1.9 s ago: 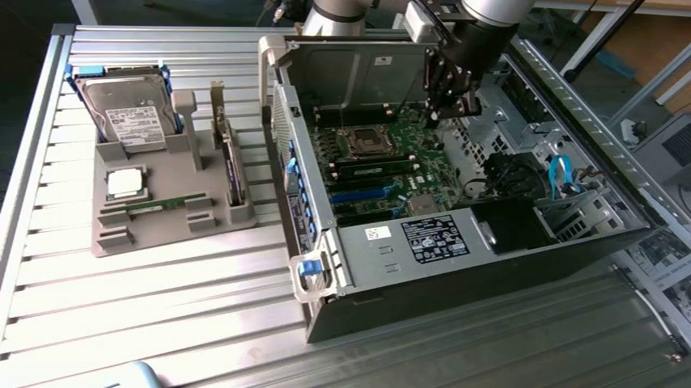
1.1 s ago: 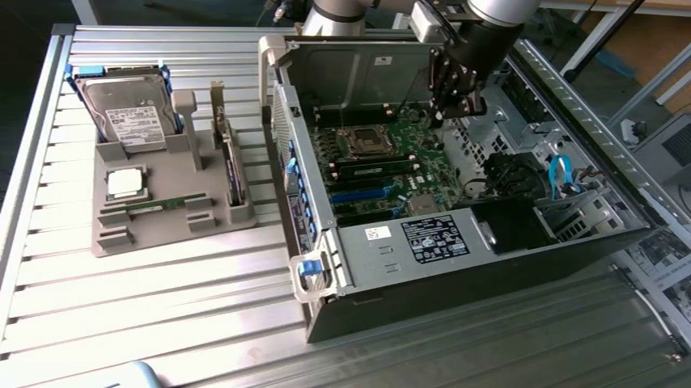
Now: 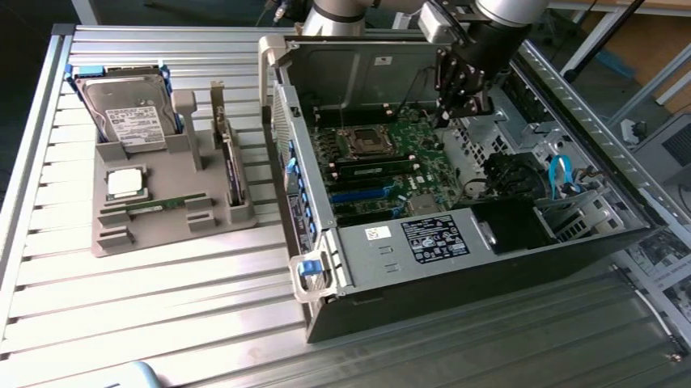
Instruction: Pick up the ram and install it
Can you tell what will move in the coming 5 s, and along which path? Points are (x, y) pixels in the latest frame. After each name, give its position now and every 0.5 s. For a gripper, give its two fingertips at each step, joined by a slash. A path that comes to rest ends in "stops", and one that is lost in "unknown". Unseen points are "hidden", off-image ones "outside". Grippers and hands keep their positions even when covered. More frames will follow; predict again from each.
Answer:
gripper: (438, 123)/(438, 124) (440, 123)/(441, 123) (441, 123)/(441, 123) (441, 123)/(441, 123) (440, 124)/(440, 124) (436, 127)/(436, 127) (432, 131)/(432, 132) (430, 135)/(430, 136) (429, 138)/(429, 138) stops

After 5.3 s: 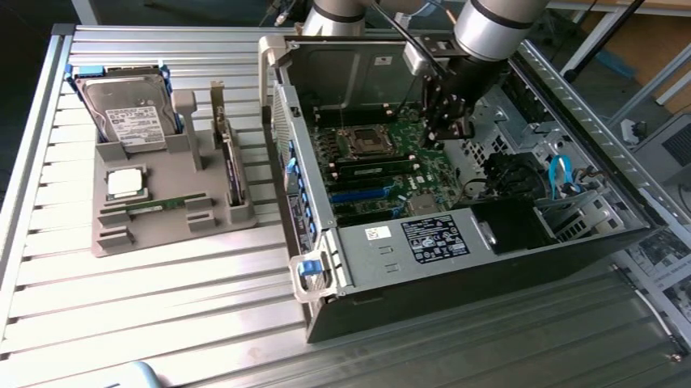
gripper: (426, 143)/(426, 143) (424, 146)/(424, 146) (422, 148)/(423, 149) (421, 150)/(422, 150) (420, 152)/(420, 153) (419, 154)/(419, 155) (418, 156)/(418, 156) (416, 158)/(417, 158) (416, 160)/(416, 160) stops

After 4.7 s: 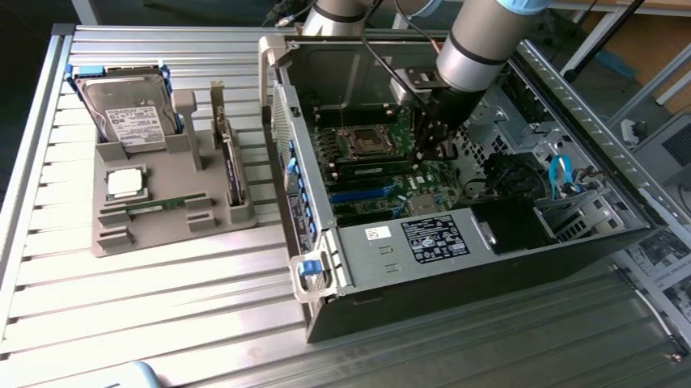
gripper: (414, 162)/(414, 163) (413, 164)/(413, 164) (413, 165)/(413, 165) (413, 165)/(413, 165) (413, 165)/(413, 165) (414, 163)/(414, 163) (418, 154)/(418, 155) (414, 154)/(414, 154) (406, 155)/(406, 155) (396, 156)/(397, 156) (387, 157)/(388, 157)

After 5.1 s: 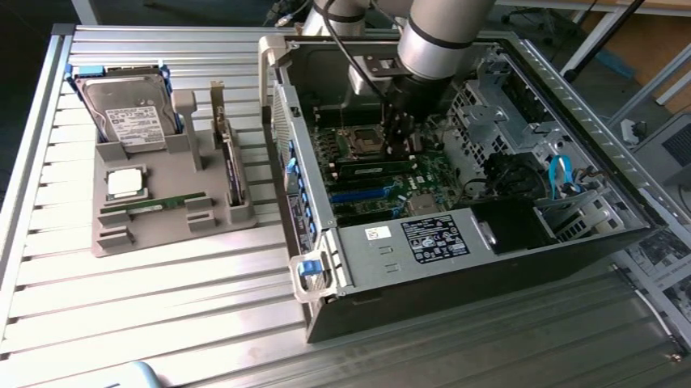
gripper: (385, 157)/(385, 158) (375, 158)/(375, 159) (367, 159)/(367, 159) (358, 160)/(358, 160) (355, 161)/(355, 162) (354, 163)/(354, 163) (354, 165)/(354, 165) (353, 167)/(353, 167) stops

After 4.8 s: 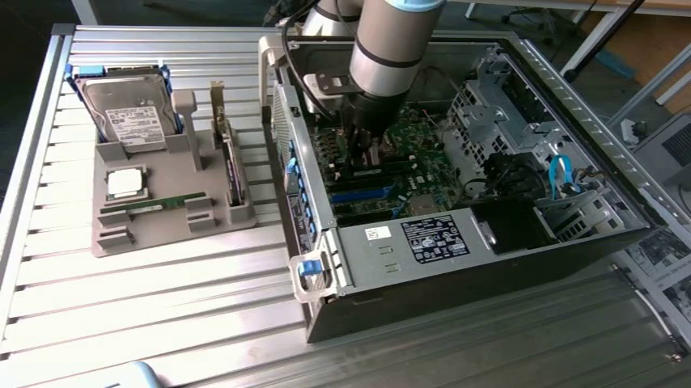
gripper: (352, 171)/(352, 171) (352, 169)/(353, 169) (354, 163)/(354, 163) (355, 159)/(356, 159) (357, 153)/(357, 154) (359, 148)/(359, 148) (361, 144)/(361, 144) (368, 142)/(368, 142) (372, 141)/(372, 142) (376, 141)/(377, 141) (382, 140)/(382, 140)

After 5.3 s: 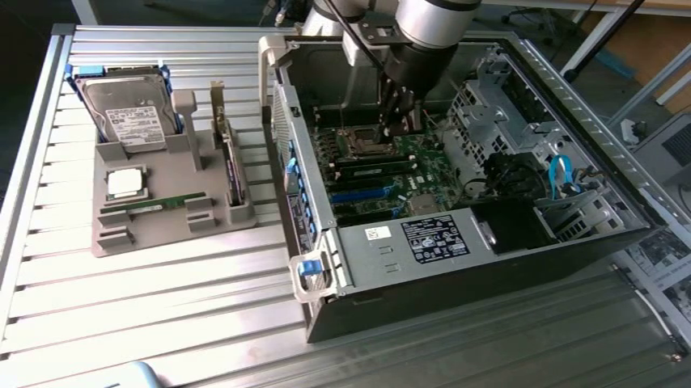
gripper: (383, 140)/(383, 140) (383, 140)/(384, 140) (384, 140)/(384, 140) (385, 139)/(385, 140) (389, 137)/(389, 137) (395, 135)/(395, 135) (403, 133)/(403, 133) (413, 132)/(413, 132) (419, 129)/(420, 129) (425, 123)/(425, 123) (433, 109)/(433, 110)

